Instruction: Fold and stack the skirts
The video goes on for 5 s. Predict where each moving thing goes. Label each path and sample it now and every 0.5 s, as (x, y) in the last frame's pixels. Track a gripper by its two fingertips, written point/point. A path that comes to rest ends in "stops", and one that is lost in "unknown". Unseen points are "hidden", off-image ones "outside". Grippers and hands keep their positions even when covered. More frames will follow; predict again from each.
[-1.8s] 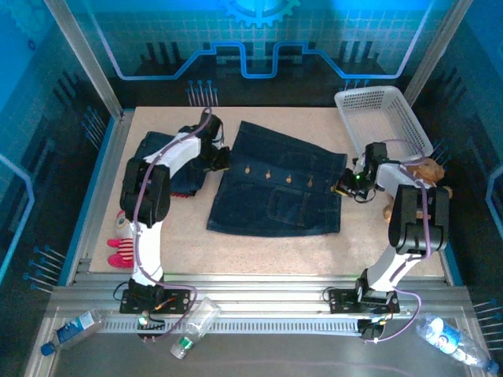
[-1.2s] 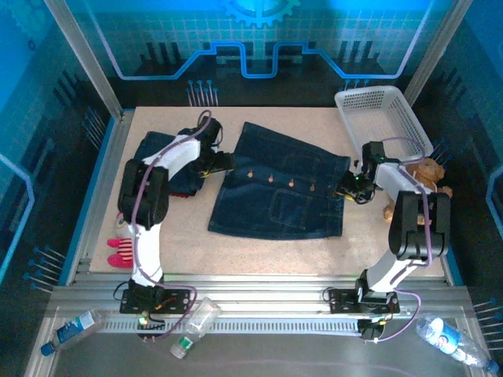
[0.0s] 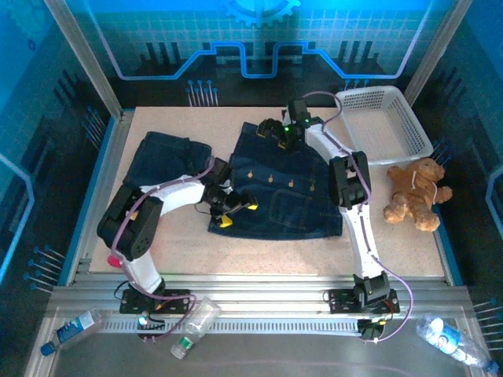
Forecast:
robot's left gripper: (232, 223)/(253, 210) (230, 233)/(250, 220) (233, 221)/(254, 209) (221, 143)/(241, 136) (227, 138)/(239, 136) (233, 140)/(241, 140) (240, 133)/(240, 133) (236, 120)/(236, 120) (217, 124)/(239, 121) (234, 138)/(251, 124) (239, 172)/(254, 155)
robot's right gripper: (259, 134)/(277, 145) (263, 124)/(279, 139) (260, 127)/(277, 139) (284, 158)/(307, 164) (304, 197)/(327, 206) (306, 202)/(329, 212) (307, 212)/(331, 224) (309, 211)/(332, 224) (308, 191)/(330, 204) (298, 144)/(318, 157) (291, 138)/(308, 152)

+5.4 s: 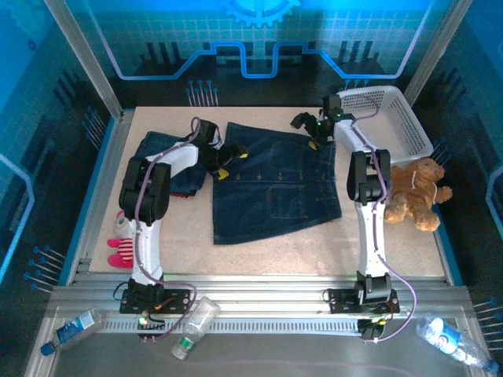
robot's left gripper: (227, 173)/(243, 157) (223, 148)/(241, 133) (208, 197)/(228, 180) (203, 245)/(217, 226) (206, 244)/(220, 223) (209, 245)/(223, 224) (210, 245)/(223, 224) (211, 244)/(223, 225) (214, 245)/(224, 231) (215, 245)/(220, 237) (217, 227)/(217, 227)
robot's right gripper: (293, 128)/(308, 144) (290, 136)/(310, 149) (321, 161)/(341, 177) (326, 200)/(344, 217) (324, 211)/(339, 224) (328, 213)/(338, 224) (329, 205)/(338, 216) (332, 209)/(334, 212) stops

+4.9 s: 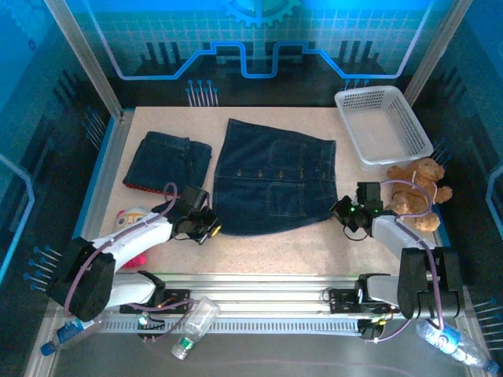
denim skirt with buttons: (273, 179) (271, 179) (268, 167) (266, 156) (268, 157) (270, 159) (269, 163) (264, 185) (262, 192) (262, 193) (262, 197)
robot's left gripper: (217, 229)/(218, 228) (206, 220)/(206, 219) (204, 154)/(204, 153) (219, 112)/(219, 112) (222, 114)/(222, 114) (219, 128)/(239, 115) (237, 155)/(255, 141) (224, 199)/(243, 184) (230, 182)/(250, 167) (228, 201)/(247, 186) (221, 209)/(240, 194)
robot's right gripper: (333, 211)/(334, 211) (330, 216)/(331, 216) (334, 180)/(335, 181) (331, 156)/(332, 156) (328, 151)/(328, 151) (321, 131)/(332, 153) (300, 148)/(316, 167) (300, 180)/(318, 195) (294, 170)/(312, 186) (287, 163)/(304, 179) (292, 164)/(308, 182)

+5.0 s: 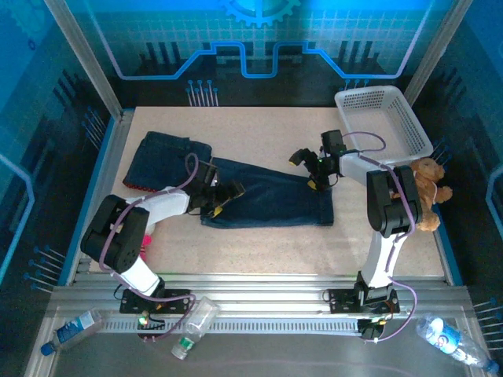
robot's left gripper: (221, 209)/(240, 194) (238, 194)/(253, 176) (237, 214)/(251, 194) (240, 204)/(256, 186) (258, 203)/(267, 201) (264, 213)/(267, 213) (264, 218)/(267, 217) (265, 222)/(267, 222) (263, 213)/(275, 211) (227, 220)/(238, 216) (222, 214)/(235, 209)
robot's right gripper: (292, 164)/(308, 182) (263, 161)/(282, 176) (253, 155)/(270, 171) (269, 150)/(287, 164) (328, 194)/(343, 214) (323, 202)/(334, 219) (320, 205)/(330, 221) (320, 206)/(321, 209) (324, 201)/(325, 202) (327, 196)/(328, 197) (327, 197)/(328, 198)

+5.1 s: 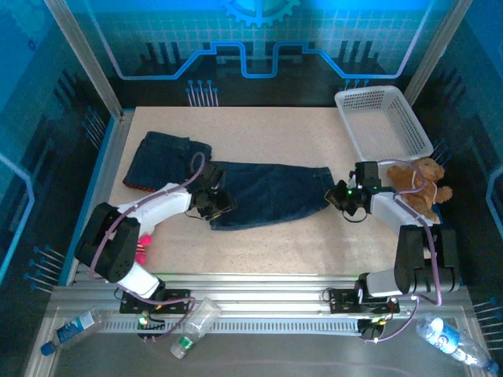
denim skirt with buttons: (267, 193) (260, 194) (254, 195) (250, 195) (246, 197) (244, 197) (243, 198) (242, 198) (247, 201) (255, 205) (258, 207)
robot's left gripper: (219, 214)/(231, 208) (221, 220)/(231, 215) (225, 218)/(236, 213) (221, 207)/(234, 200) (219, 218)/(222, 216) (208, 215)/(215, 211) (204, 219)/(210, 214) (207, 201)/(214, 196) (221, 215)/(226, 211) (239, 173)/(252, 170) (201, 187)/(224, 174)
robot's right gripper: (327, 198)/(328, 199) (326, 194)/(327, 195) (279, 178)/(280, 177) (255, 192)/(257, 191) (235, 193)/(236, 192) (232, 204)/(233, 203) (219, 207)/(226, 205) (245, 175)/(246, 174) (266, 190)/(266, 190) (272, 205)/(281, 207) (264, 192)/(274, 189)

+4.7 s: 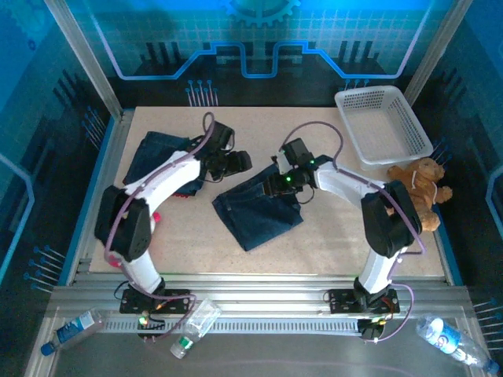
denim skirt with buttons: (258, 207) (257, 207) (254, 205) (250, 202) (246, 202) (254, 200) (256, 198) (258, 196) stops
robot's left gripper: (227, 173)/(246, 166) (199, 188)/(222, 174) (217, 183)/(236, 169) (223, 200)/(240, 184) (219, 200)/(237, 184) (238, 176)/(258, 165) (230, 177)/(250, 163) (235, 193)/(250, 175) (237, 185)/(253, 168) (262, 181)/(276, 163) (262, 180)/(274, 160)
robot's right gripper: (266, 191)/(276, 190) (265, 191)/(269, 189) (253, 177)/(253, 176) (247, 181)/(251, 180) (266, 195)/(266, 195) (273, 217)/(274, 218) (273, 185)/(273, 185) (269, 182)/(270, 182) (283, 183)/(293, 187) (272, 197)/(291, 203) (262, 212)/(278, 214)

